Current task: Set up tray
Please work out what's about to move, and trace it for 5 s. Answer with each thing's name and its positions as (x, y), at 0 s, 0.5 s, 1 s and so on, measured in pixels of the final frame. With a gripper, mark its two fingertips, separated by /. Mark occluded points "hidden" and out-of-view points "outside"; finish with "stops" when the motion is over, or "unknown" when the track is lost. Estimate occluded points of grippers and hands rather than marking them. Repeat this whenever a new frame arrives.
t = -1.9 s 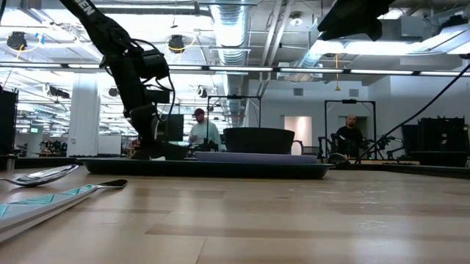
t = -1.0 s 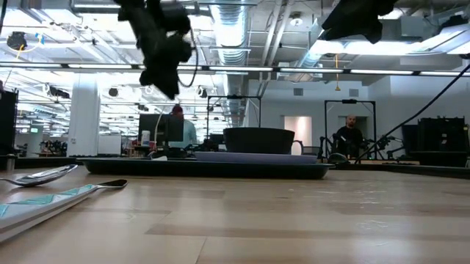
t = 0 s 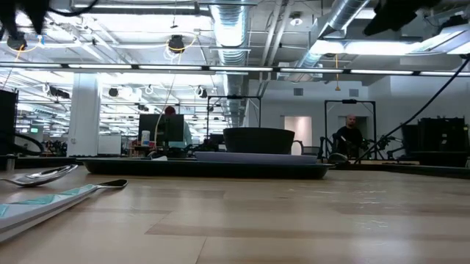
metal fork: hidden hidden hidden hidden hidden hidden hidden hidden (45, 112) (101, 110) (125, 131)
robot's left gripper: (16, 38)/(36, 35) outside outside outside outside outside outside outside (47, 105)/(47, 105) (113, 107)/(113, 107) (139, 125)/(139, 125)
robot's right gripper: (372, 27)/(365, 34) (378, 1)/(368, 12) outside/(367, 9) outside/(362, 5) outside/(362, 5) outside/(362, 5) outside/(362, 5) (360, 2)/(354, 13) (356, 5)/(350, 16) (350, 4)/(346, 15) (327, 26)/(327, 33)

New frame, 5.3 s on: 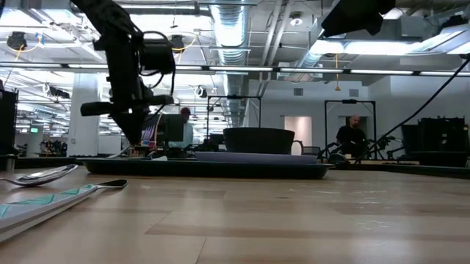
spoon with teal handle: (26, 178) (26, 178) (26, 178) (26, 178) (26, 178) (26, 178) (26, 178) (26, 178) (26, 178) (26, 176) (51, 143)
robot's left gripper: (137, 144)/(137, 144) (139, 150)/(139, 150) (138, 150)/(140, 150) (150, 130)/(153, 129) (127, 85)/(133, 78) (65, 74)/(81, 58) outside outside outside outside (41, 145)/(48, 142)
robot's right gripper: (322, 29)/(324, 36) (320, 26)/(321, 33) (318, 27)/(320, 34) (320, 30)/(322, 36) (324, 32)/(324, 38) (327, 31)/(326, 38) (332, 37)/(331, 43) stops

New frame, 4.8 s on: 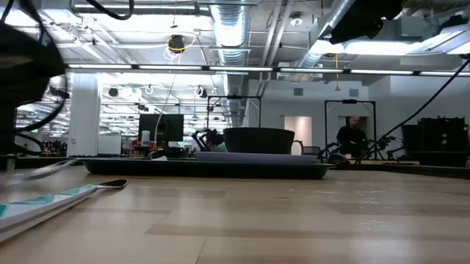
spoon with teal handle: (26, 175) (88, 126) (141, 124) (150, 143) (152, 155) hidden hidden hidden hidden hidden hidden
robot's left gripper: outside (104, 123)/(109, 122) (144, 124)/(148, 123) (145, 155)/(149, 154) (147, 163)/(150, 162) (143, 156)/(160, 153) (168, 68)/(180, 52) (99, 71)/(129, 47) (51, 194)/(101, 182) (44, 225)/(96, 220) (51, 223)/(101, 220)

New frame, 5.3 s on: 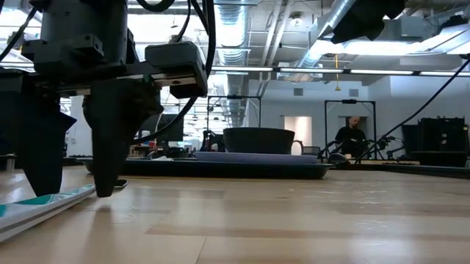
utensil with white and green patterned handle: (53, 203) (44, 198) (47, 162) (96, 111) (155, 114) (162, 135) (160, 153) (161, 158) hidden hidden hidden
robot's left gripper: (51, 227)/(101, 223) (61, 226)/(65, 226) (63, 172)/(63, 172) (122, 103)/(122, 103) (165, 113)/(165, 113) (169, 139)/(169, 139) (165, 157)/(165, 157) (160, 161)/(165, 161) (168, 152)/(175, 152) (199, 72)/(205, 70) (190, 24)/(195, 20)
robot's right gripper: (334, 36)/(332, 43) (334, 36)/(332, 43) (334, 36)/(332, 43) (334, 36)/(332, 43) (334, 36)/(332, 43) (333, 37)/(331, 43) (333, 37)/(331, 43) (333, 36)/(331, 43) (332, 37)/(331, 43) outside outside/(370, 2)

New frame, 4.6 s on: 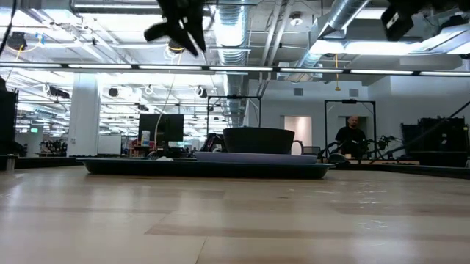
robot's left gripper: (198, 58)/(204, 55) (189, 22)/(194, 17) (190, 19)/(195, 15) (191, 17)/(196, 12) (190, 14)/(195, 9) outside (152, 14)/(144, 3) (61, 9)/outside (73, 20)/(59, 11) (104, 44)/(98, 37) (95, 80)/(88, 77)
robot's right gripper: outside (374, 4)/(362, 16) (356, 37)/(349, 45) (367, 28)/(359, 36) (370, 47)/(364, 54) (367, 54)/(362, 62) (367, 54)/(362, 62) (367, 58)/(362, 65) stops

